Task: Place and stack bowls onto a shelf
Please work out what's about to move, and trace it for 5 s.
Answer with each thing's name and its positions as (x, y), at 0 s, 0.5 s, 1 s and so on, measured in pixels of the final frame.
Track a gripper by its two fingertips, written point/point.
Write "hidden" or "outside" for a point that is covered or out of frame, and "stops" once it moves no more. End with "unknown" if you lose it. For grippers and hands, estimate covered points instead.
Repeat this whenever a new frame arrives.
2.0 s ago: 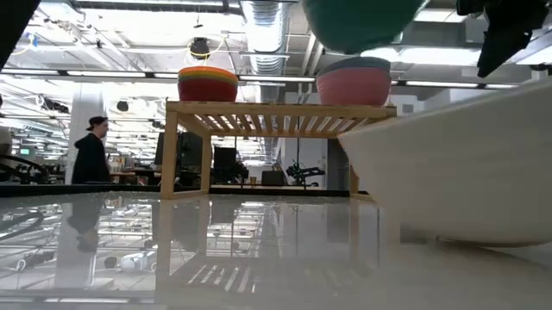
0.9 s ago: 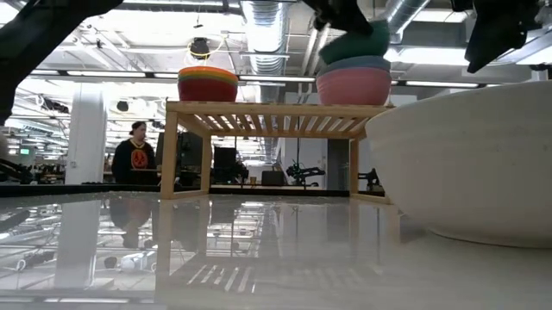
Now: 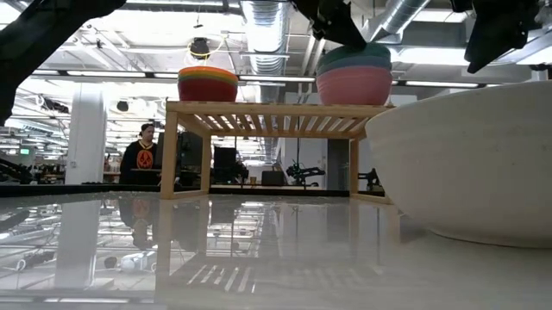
white bowl: (504, 164) (504, 164) (504, 164) (504, 164) (504, 164) (504, 164) (504, 164) (457, 166) (397, 56) (360, 10) hidden
robot's left gripper: (363, 48)/(365, 47) (362, 27)/(368, 27) outside outside outside outside (504, 137)/(515, 131) (502, 142)/(502, 142) outside outside outside
robot's right gripper: (469, 71)/(474, 83) (469, 71)/(474, 83) (476, 74)/(479, 85) (479, 73)/(479, 84) (481, 72)/(480, 84) (481, 72)/(481, 84) (480, 73)/(480, 84) (480, 73)/(480, 84) (480, 73)/(480, 84) (472, 68)/(473, 81) (465, 68)/(469, 80)

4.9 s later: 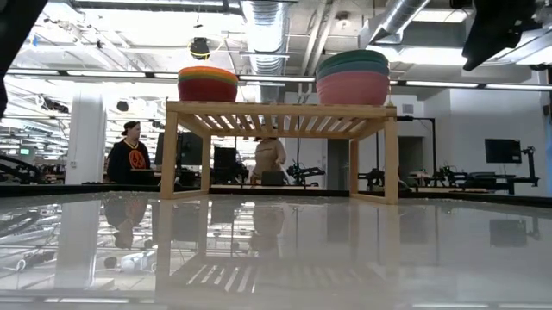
white bowl: hidden (345, 11) (342, 40) (346, 47) (349, 46) (350, 48) (352, 53) (352, 53) (352, 55) (352, 63) (353, 70)
robot's left gripper: outside outside (356, 33)/(356, 33) (360, 35)/(360, 35) (363, 33)/(363, 33) (362, 33)/(363, 32) (359, 29)/(364, 27) outside outside outside outside
robot's right gripper: (466, 68)/(470, 80) (462, 70)/(468, 82) (459, 74)/(464, 84) (457, 77)/(463, 86) (457, 77)/(463, 86) (457, 77)/(463, 86) (457, 77)/(462, 86) outside/(388, 14) (358, 9)/(358, 10) (353, 45)/(354, 45) (374, 23)/(374, 23)

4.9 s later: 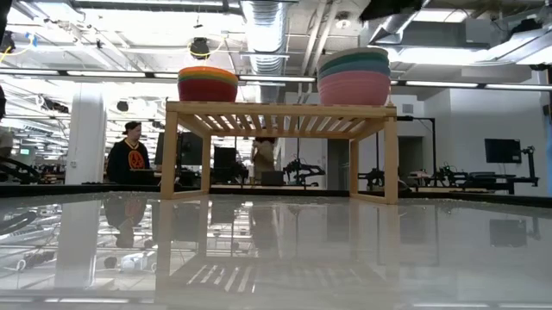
robot's left gripper: outside outside outside outside (125, 27)/(125, 20) (105, 18)/(100, 9) outside outside outside outside outside
robot's right gripper: (360, 31)/(361, 32) outside outside outside (479, 10)/(477, 15) outside (462, 19)/(458, 23) (446, 80)/(443, 83) (448, 84)/(444, 87) stops

